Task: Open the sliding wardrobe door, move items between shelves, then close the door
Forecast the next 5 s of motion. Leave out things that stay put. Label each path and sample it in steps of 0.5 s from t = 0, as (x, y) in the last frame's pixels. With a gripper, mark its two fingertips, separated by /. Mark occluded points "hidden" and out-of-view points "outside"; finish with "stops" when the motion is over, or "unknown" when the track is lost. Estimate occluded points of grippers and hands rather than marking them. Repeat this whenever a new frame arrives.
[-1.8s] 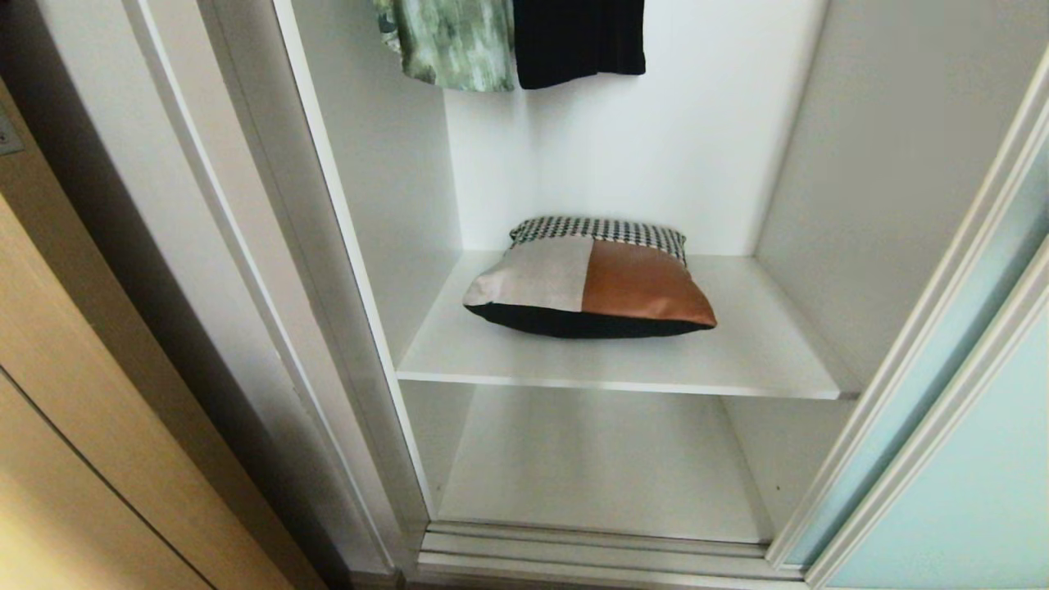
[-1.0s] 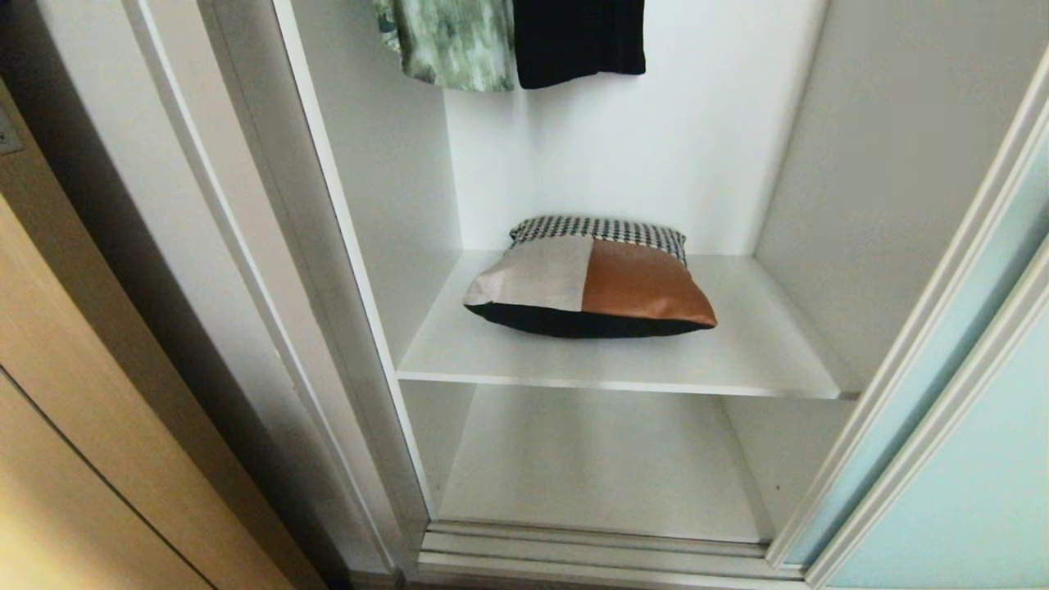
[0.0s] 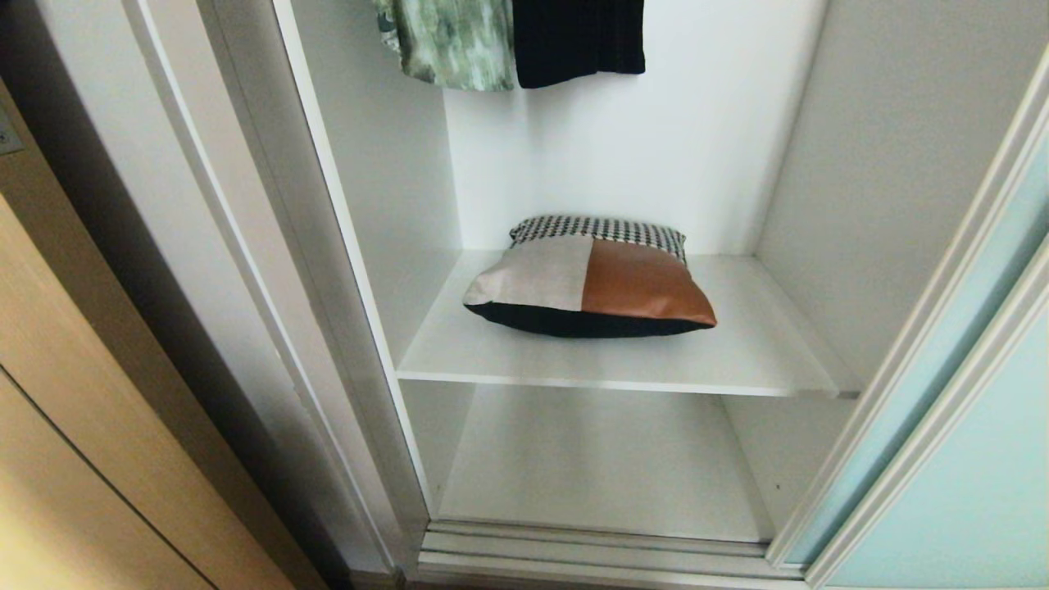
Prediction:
light blue frosted glass sliding door: (970, 472) (970, 472) (970, 472) (966, 464) (952, 420) (926, 359) (887, 317) (842, 300) (805, 289) (777, 282) (754, 276)
robot's right gripper: outside outside outside outside (1043, 186)/(1044, 187) (926, 170)/(927, 172) (827, 157)/(828, 158) (842, 173)/(842, 174) outside outside outside

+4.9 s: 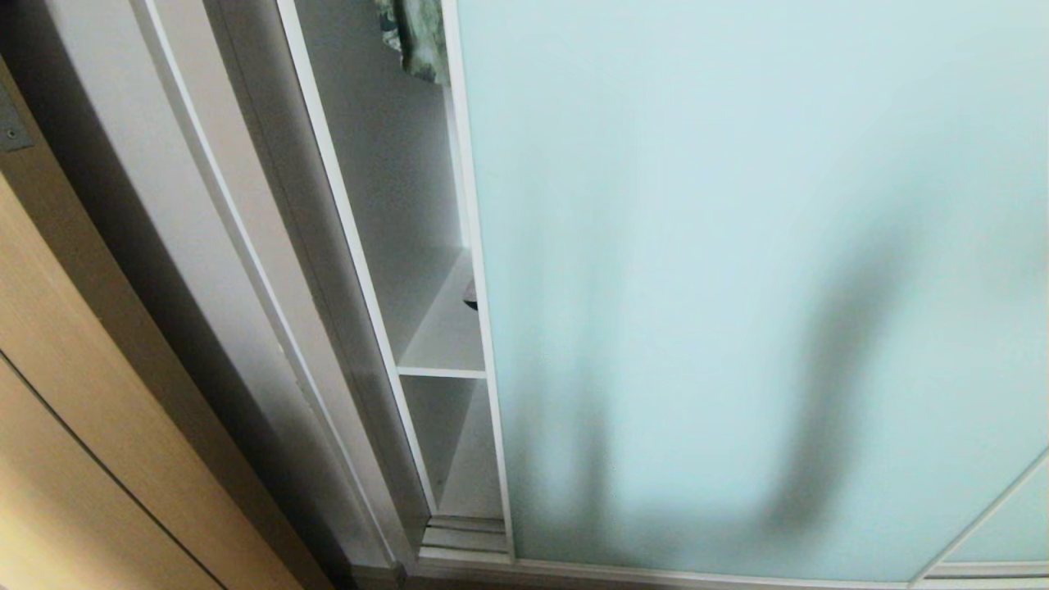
light blue frosted glass sliding door: (756, 277) (744, 274) (739, 272) (739, 272) (739, 272) (739, 272) (739, 272) (721, 267) (690, 260) stops

